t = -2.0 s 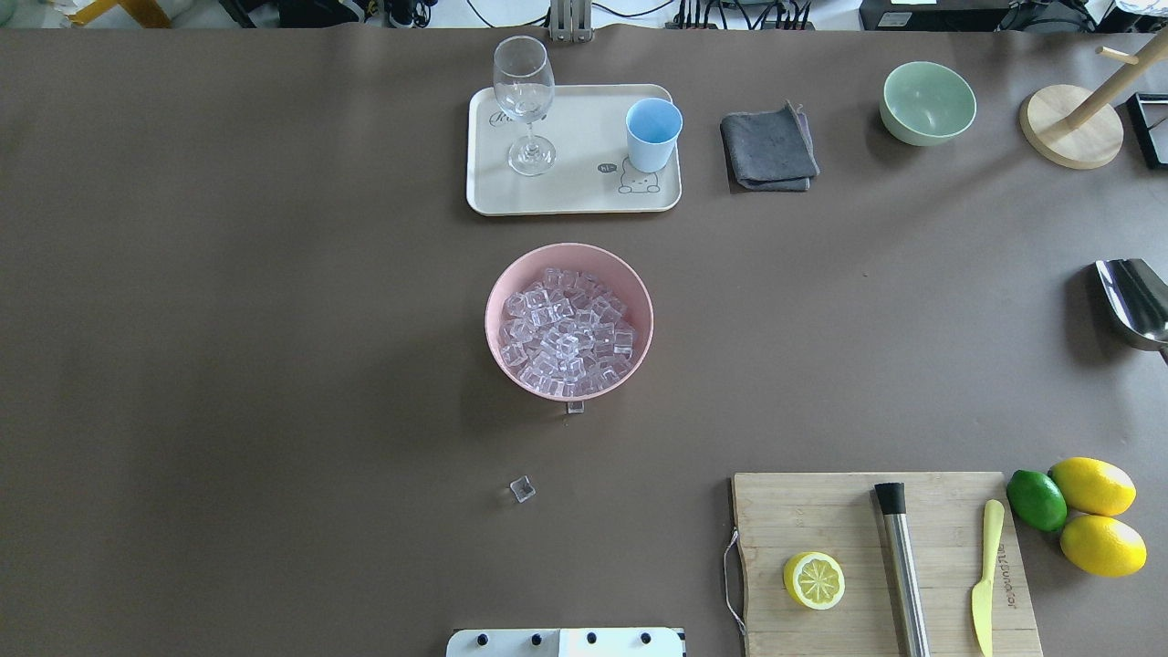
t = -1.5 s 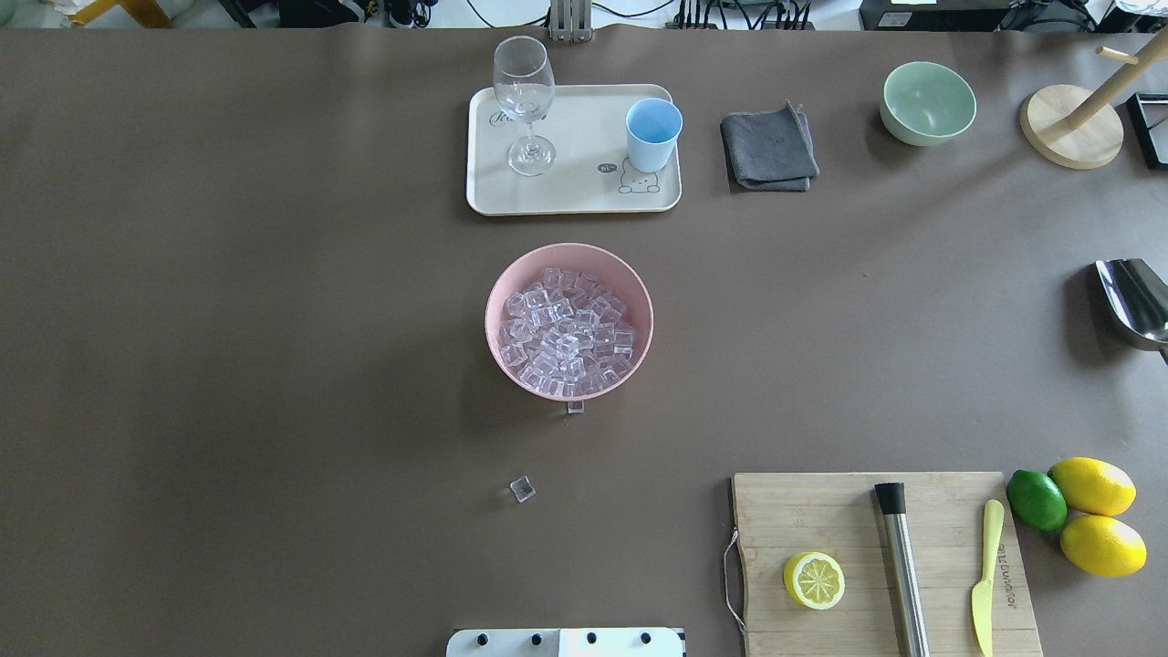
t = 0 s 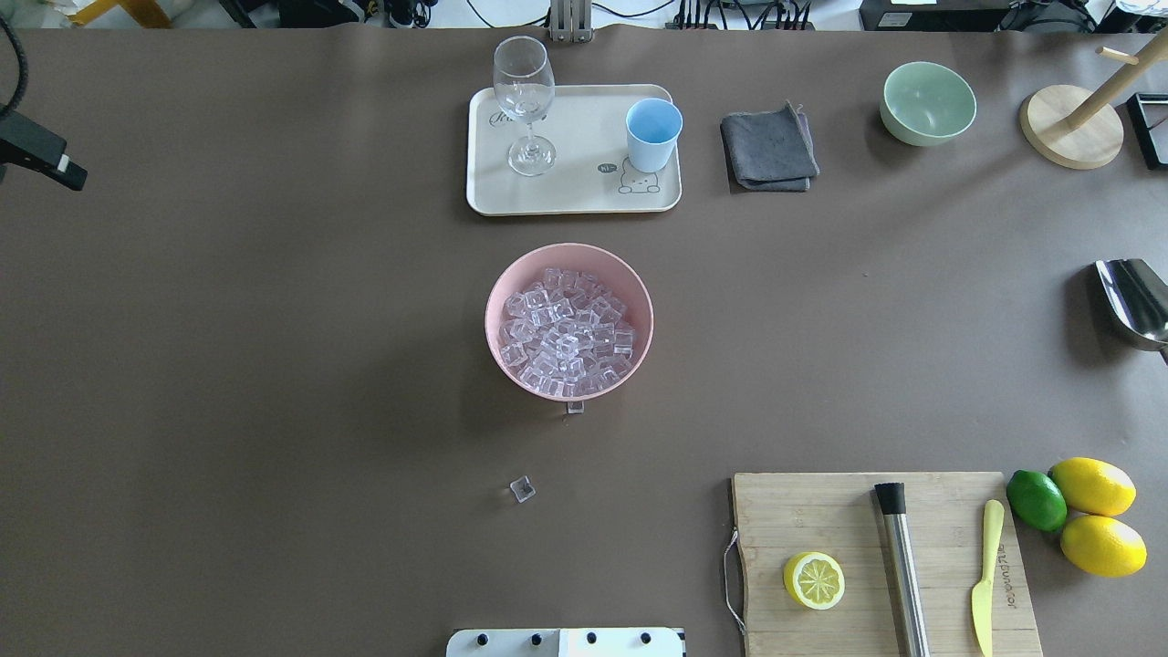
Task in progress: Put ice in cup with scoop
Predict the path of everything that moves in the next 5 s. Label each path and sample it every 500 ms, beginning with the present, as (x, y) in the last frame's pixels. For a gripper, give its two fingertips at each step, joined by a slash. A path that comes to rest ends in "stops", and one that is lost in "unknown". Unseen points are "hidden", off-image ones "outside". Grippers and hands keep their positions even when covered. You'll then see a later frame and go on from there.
metal scoop: (1144, 316) (1144, 316) (1144, 316) (1144, 316) (1144, 316) (1149, 317) (1145, 316) (1116, 295) (1057, 259) (973, 251) (884, 250)
robot's left gripper: outside/(60, 141) (146, 185)/(219, 212) (239, 247)/(298, 292) (299, 256)/(334, 318) (379, 276)/(389, 345) (437, 297)/(437, 366) (477, 294)/(476, 361) (491, 287)/(490, 353) (495, 277)/(498, 342) (499, 285)/(504, 349) (502, 288)/(507, 352)
robot's right gripper: outside outside outside (1159, 375)/outside (1144, 383)/outside (1153, 393)/outside (1160, 395)/outside (1135, 374)/(1149, 372) (1083, 339)/(1096, 334) (1067, 312)/(1079, 304) (956, 295)/(965, 281)

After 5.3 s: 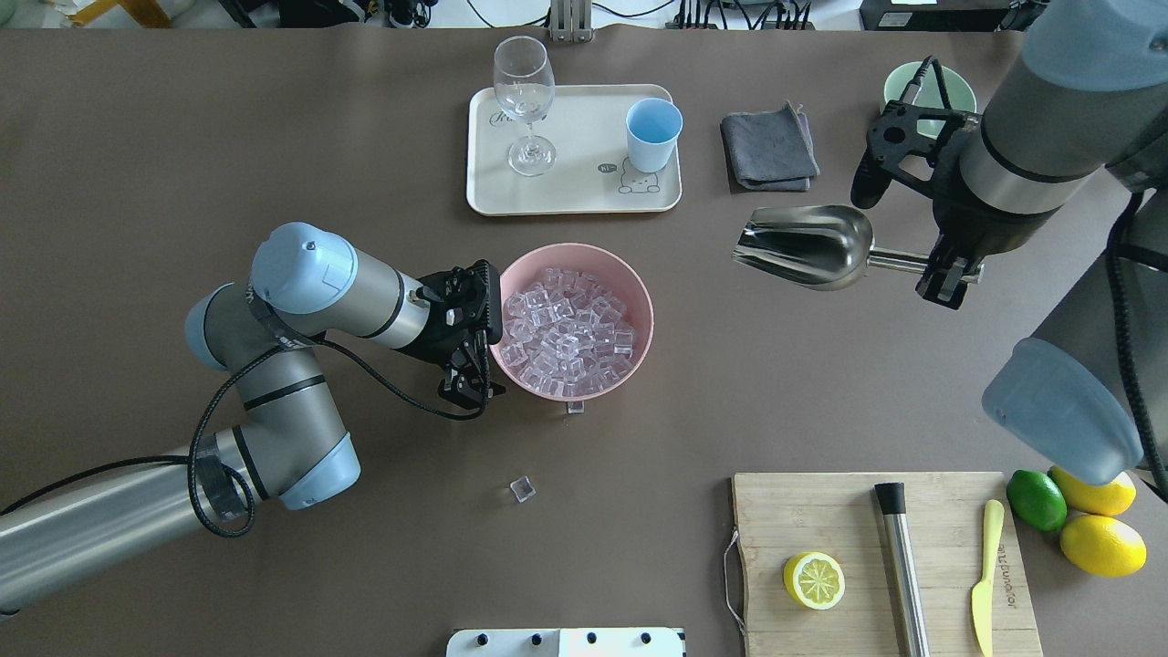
metal scoop: (832, 250) (794, 286) hidden (686, 281) (677, 290) (664, 304) (663, 308) (655, 316) (644, 316) (639, 321) hidden
robot's right gripper: (924, 292)/(931, 274) (893, 295)/(894, 275) (856, 286)/(855, 265) (787, 252)/(785, 232) (729, 267)/(727, 248) (723, 270)/(719, 251) (720, 275)/(716, 257) (710, 287)/(707, 268) (699, 289)/(696, 270) (705, 302)/(704, 283) (724, 319)/(725, 300)

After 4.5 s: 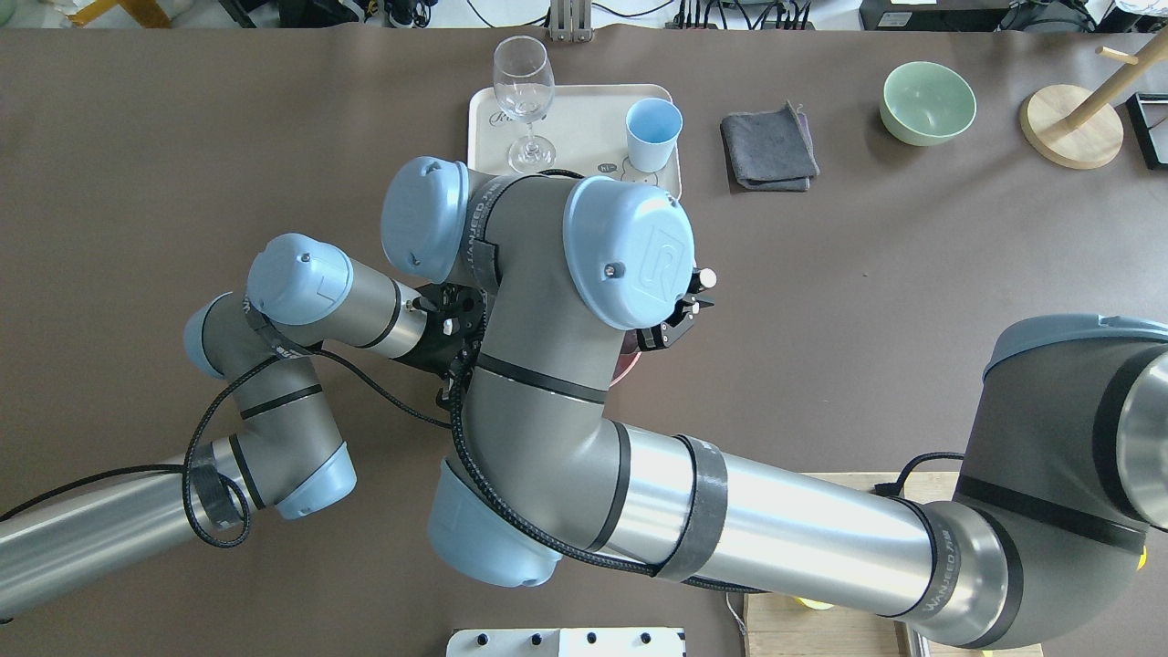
metal scoop: (639, 321) hidden hidden (611, 323) (602, 319) (591, 311) (584, 302) (587, 299) (595, 296) (617, 268) (646, 235)
pink bowl of ice: (568, 323) (566, 323) (567, 325) (572, 329) (577, 332) (576, 324) (577, 318) (577, 315) (574, 313) (557, 290) (557, 286)
small heap of clear ice cubes: hidden (562, 319) (560, 318) (556, 314) (553, 308) (552, 300) (551, 288) (556, 284) (564, 283) (588, 255) (617, 220)
robot's right gripper: (705, 302)/(704, 283) (724, 319)/(725, 300) (722, 325)/(724, 307) (710, 327)/(714, 310) (706, 335)/(711, 318) (693, 339)/(699, 323) (674, 347)/(681, 332) (665, 358)/(672, 344) (678, 354)/(685, 339) (694, 335)/(702, 322) (700, 318)/(709, 305)

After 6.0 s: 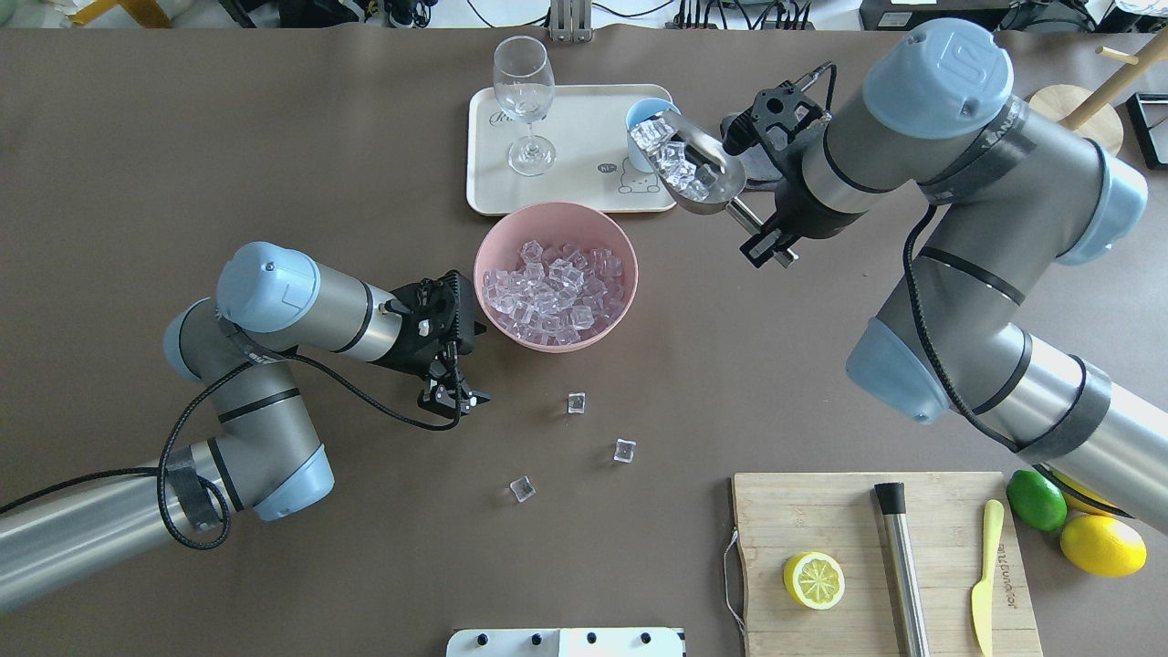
metal scoop: (701, 172) (703, 147) (706, 123) (708, 100) hidden hidden (824, 100) (992, 172) (1151, 239) (1166, 241) (1125, 237)
small heap of clear ice cubes: (672, 153) (675, 136) (678, 118) (681, 102) hidden (645, 126) stops
robot's left gripper: (488, 297)/(493, 361) (486, 293)/(492, 357) (455, 272)/(463, 335) (405, 276)/(424, 337) (282, 254)/(319, 306) (74, 180)/(126, 218) outside outside outside outside outside
robot's right gripper: (752, 258)/(764, 248) (788, 210)/(800, 199) (797, 173)/(806, 161) (802, 143)/(810, 129) (811, 125)/(818, 111) (813, 118)/(819, 104) (921, 140)/(929, 125) (1054, 252)/(1070, 243) outside outside (1118, 320)/(1134, 321)

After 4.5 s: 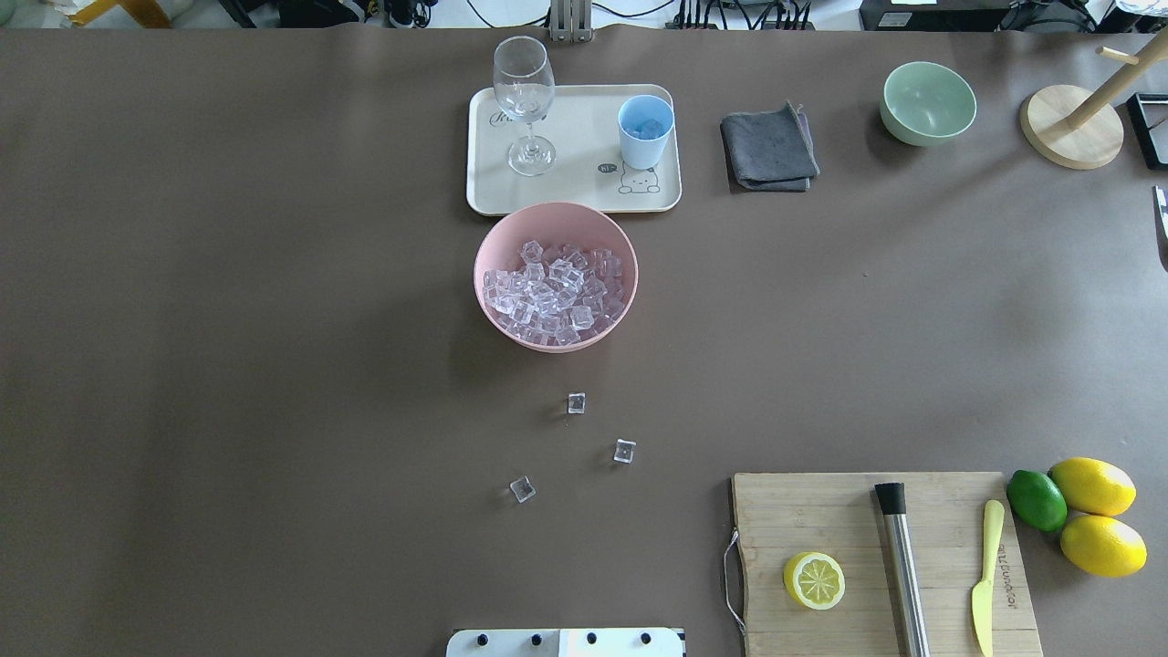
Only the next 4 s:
metal scoop: (1166, 241) (1125, 236) (1054, 244) (1026, 260) (1017, 268) stops
robot's right gripper: outside (1118, 320)/(1134, 321) (1047, 324)/(1062, 324) (1043, 331)/(1063, 330) (1113, 303)/(1157, 300) outside outside stops

